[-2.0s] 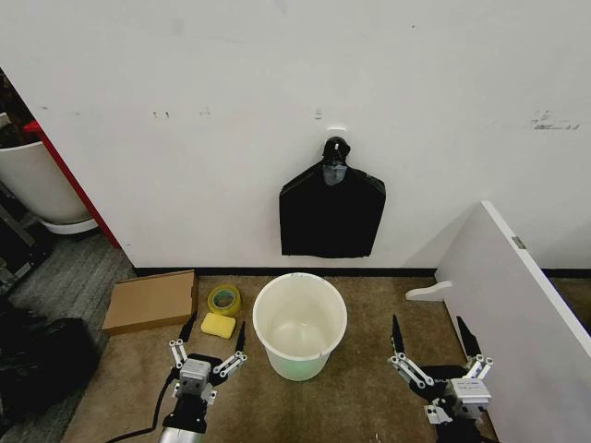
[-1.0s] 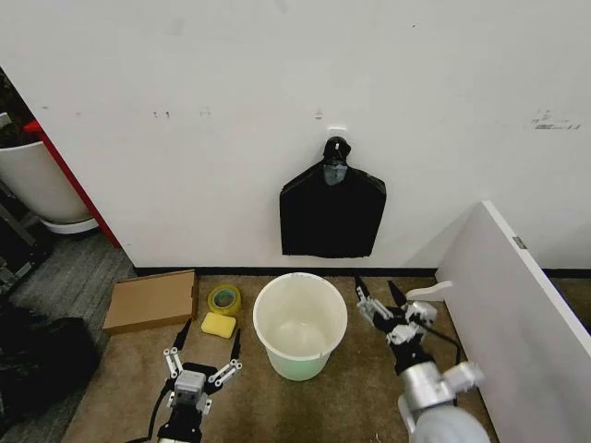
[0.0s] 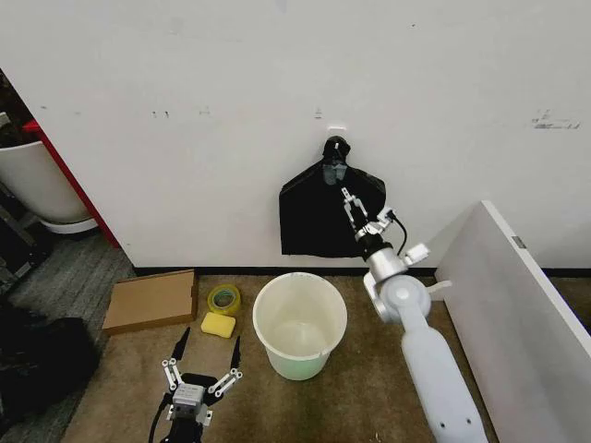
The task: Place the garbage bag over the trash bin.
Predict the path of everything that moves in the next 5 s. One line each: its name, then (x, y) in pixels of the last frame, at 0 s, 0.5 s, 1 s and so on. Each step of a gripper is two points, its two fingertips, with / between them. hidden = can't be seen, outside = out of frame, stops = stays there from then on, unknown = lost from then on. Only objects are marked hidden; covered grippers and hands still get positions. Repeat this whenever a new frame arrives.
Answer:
black garbage bag: (331, 209) (331, 209) (331, 209) (330, 207) (331, 211) (334, 218) (331, 222) (328, 225) (326, 227) (329, 224) (330, 223)
robot's left gripper: (190, 331)/(237, 338) (183, 326)/(230, 330) (184, 325)/(230, 329) (185, 324)/(231, 329) (192, 321)/(237, 326) (193, 320)/(239, 325) (193, 320)/(238, 325) (192, 320)/(237, 326) (192, 321)/(237, 327) (208, 289)/(252, 303) (253, 256)/(289, 276)
robot's right gripper: (343, 196)/(337, 180) (336, 178)/(332, 164) (333, 170)/(332, 165) (330, 183)/(330, 183) (331, 232)/(331, 232) (324, 275)/(324, 275) (316, 299)/(316, 300) (311, 326)/(311, 326) (309, 341)/(309, 341) (324, 308)/(324, 308) (321, 305)/(321, 305)

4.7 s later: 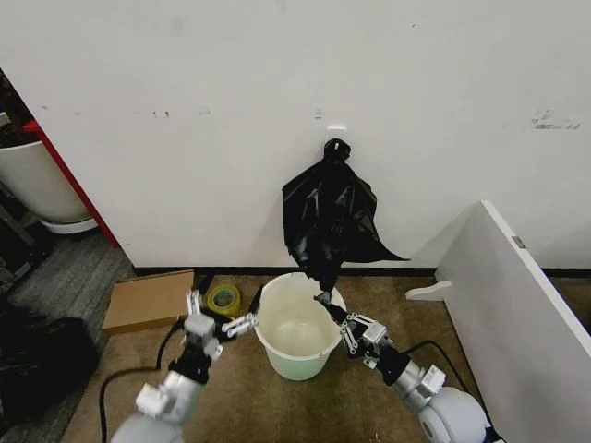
robot's left gripper: (220, 269)/(262, 286) (266, 242)/(300, 261) (283, 221)/(314, 241) (297, 231)/(315, 241) (300, 232)/(300, 233) (278, 219)/(278, 219) (277, 221)/(277, 221) (287, 220)/(287, 220) (283, 221)/(283, 222) stops
robot's right gripper: (324, 305)/(324, 305) (322, 304)/(322, 304) (324, 302)/(324, 302) (326, 299)/(325, 299) (327, 299)/(327, 299) (339, 285)/(335, 288) (370, 260)/(344, 270) (358, 234)/(326, 259) (328, 227)/(301, 251) (323, 239)/(309, 254) (323, 249)/(323, 249)

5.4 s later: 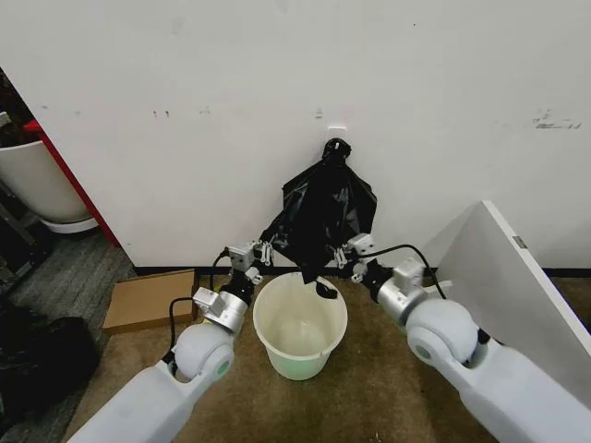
black garbage bag: (319, 225) (312, 231) (305, 247) (297, 278) (295, 302) (297, 305) (299, 312) (299, 321) (299, 327) (296, 328) (292, 326)
robot's left gripper: (273, 226)/(273, 226) (258, 231)/(258, 231) (263, 240)/(263, 240) (265, 258)/(265, 258) (260, 265)/(260, 266) (260, 288)/(260, 288) (247, 313)/(247, 313) (240, 324)/(240, 324) (238, 349)/(238, 349) (237, 340)/(237, 340) (235, 335)/(235, 335)
robot's right gripper: (327, 234)/(326, 234) (327, 223)/(327, 223) (318, 246)/(318, 246) (319, 268)/(318, 268) (319, 285)/(319, 285) (331, 305)/(331, 305) (345, 324)/(345, 324) (357, 339)/(357, 339) (356, 358)/(356, 358) (355, 347)/(355, 347) (350, 347)/(350, 347)

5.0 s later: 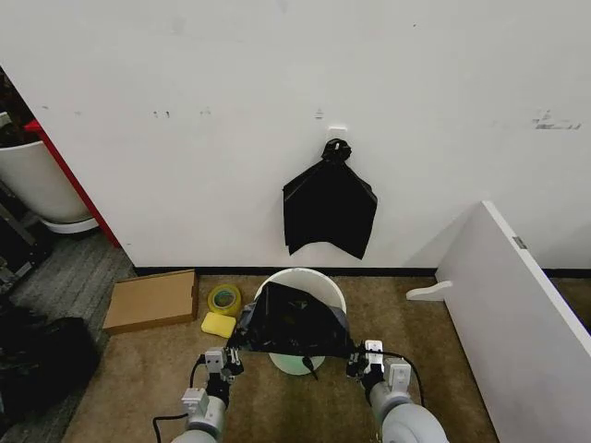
black garbage bag: (292, 326) (290, 322) (291, 323) (291, 324) (291, 324) (291, 324) (291, 324) (291, 324) (292, 325) (304, 314) (304, 313)
pale green trash bin: (299, 319) (298, 316) (298, 316) (298, 316) (298, 316) (298, 316) (298, 316) (299, 316) (302, 317) (320, 309) (324, 311)
robot's left gripper: (235, 335)/(235, 335) (226, 333)/(231, 332) (219, 349)/(243, 347) (193, 340)/(231, 337) (182, 347)/(222, 344) (185, 354)/(226, 351) (189, 362)/(231, 358) (188, 367)/(230, 363) (190, 365)/(231, 361) (196, 359)/(238, 356) (203, 358)/(244, 355)
robot's right gripper: (350, 347)/(350, 347) (350, 345)/(346, 345) (360, 352)/(336, 354) (365, 329)/(330, 338) (362, 281)/(338, 291) (334, 265)/(313, 276) (327, 267)/(313, 276) (319, 277)/(316, 279) (325, 279)/(324, 279) (360, 284)/(359, 284) (362, 293)/(361, 293)

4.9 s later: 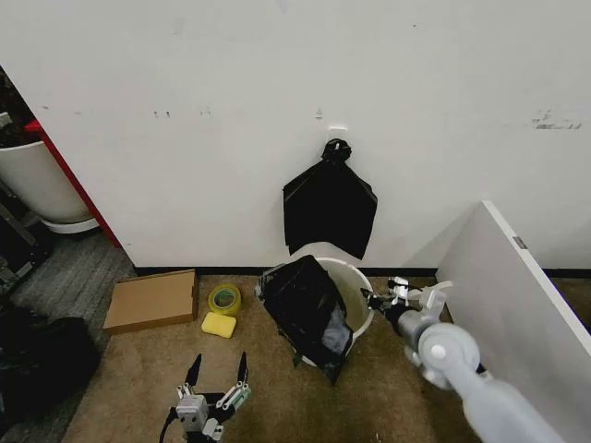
black garbage bag: (306, 312) (297, 316) (293, 325) (293, 328) (294, 329) (295, 329) (295, 329) (295, 329) (294, 329) (294, 329) (291, 322)
pale green trash bin: (325, 310) (319, 314) (315, 321) (316, 324) (316, 325) (317, 325) (317, 325) (317, 325) (317, 325) (317, 328) (313, 320)
robot's left gripper: (202, 358)/(243, 356) (200, 358)/(241, 356) (183, 362)/(226, 360) (170, 363)/(214, 361) (175, 362)/(219, 359) (213, 340)/(253, 342) (246, 331)/(279, 328) (260, 332)/(291, 329) (270, 329)/(291, 324) (276, 321)/(280, 321) (270, 309)/(272, 309)
robot's right gripper: (364, 290)/(363, 290) (358, 300)/(357, 299) (354, 309)/(353, 308) (352, 312)/(348, 310) (379, 308)/(359, 300) (389, 292)/(353, 286) (379, 288)/(343, 285) (385, 293)/(348, 289) (384, 296)/(348, 292) (385, 299)/(349, 294) (380, 296)/(344, 292)

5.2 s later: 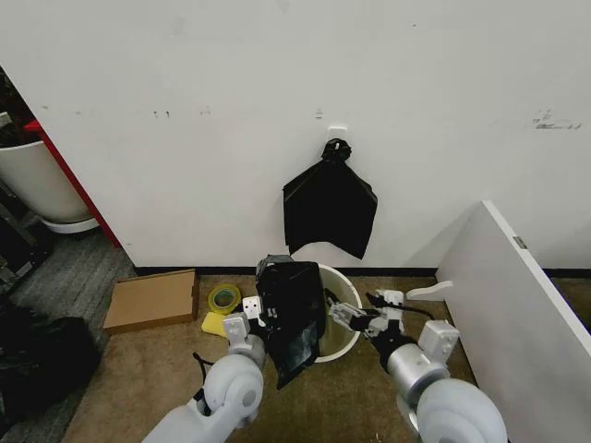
black garbage bag: (290, 317) (291, 319) (295, 322) (297, 323) (300, 322) (307, 318) (305, 319) (303, 319) (302, 316) (303, 311) (304, 307)
pale green trash bin: (311, 313) (313, 321) (315, 326) (317, 328) (317, 329) (315, 331) (311, 326) (307, 321) (305, 316) (304, 311) (303, 308)
robot's left gripper: (271, 305)/(273, 304) (271, 307)/(273, 307) (273, 309)/(275, 309) (275, 311)/(277, 311) (272, 309)/(274, 309) (271, 311)/(273, 311) (258, 303)/(259, 302) (255, 293)/(256, 292) (256, 289)/(258, 288) stops
robot's right gripper: (364, 295)/(329, 292) (343, 284)/(310, 289) (335, 286)/(317, 288) (330, 288)/(329, 288) (342, 284)/(341, 284) (361, 282)/(361, 282) (372, 299)/(372, 299) (365, 311)/(365, 311) (373, 304)/(368, 302) (396, 295)/(378, 284) (375, 309)/(341, 321)

